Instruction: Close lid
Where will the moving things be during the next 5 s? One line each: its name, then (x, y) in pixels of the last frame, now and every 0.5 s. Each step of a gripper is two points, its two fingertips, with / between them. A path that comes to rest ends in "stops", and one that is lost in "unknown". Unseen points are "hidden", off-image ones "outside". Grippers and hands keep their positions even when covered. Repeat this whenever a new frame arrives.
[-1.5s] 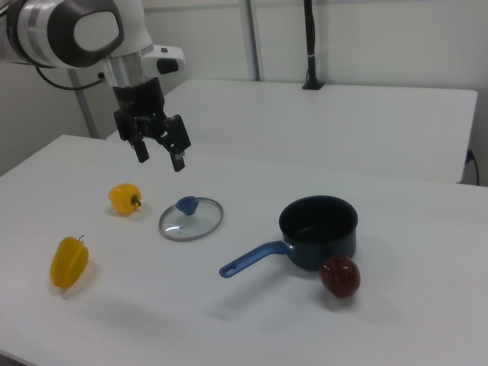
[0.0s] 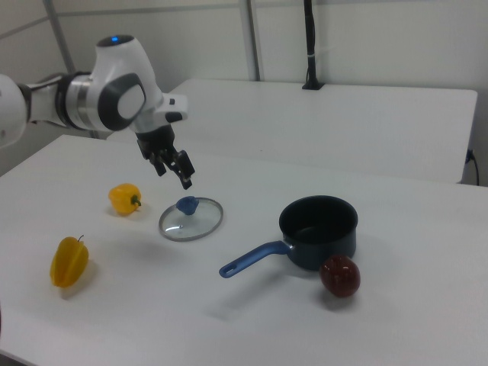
glass lid with blue knob: (191, 218) (191, 218) (192, 213) (194, 205) (228, 188) (273, 187) (309, 203) (320, 211) (319, 215) stops
gripper: (187, 187)/(163, 175) (193, 206)/(172, 194) (194, 212)/(176, 201) (194, 207)/(179, 199) (223, 169)/(210, 159) (283, 181)/(268, 170) (320, 198)/(306, 183) (323, 205)/(308, 190) (323, 210)/(308, 196) (323, 214)/(305, 195) (306, 191)/(284, 175)

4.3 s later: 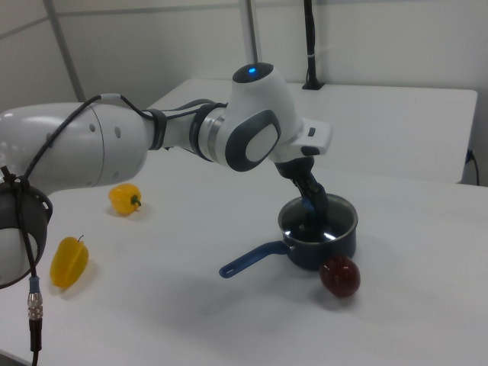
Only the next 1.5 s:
gripper: (323, 212)/(308, 196) (322, 208)/(302, 187) (262, 173)/(239, 163) (182, 156)/(156, 150)

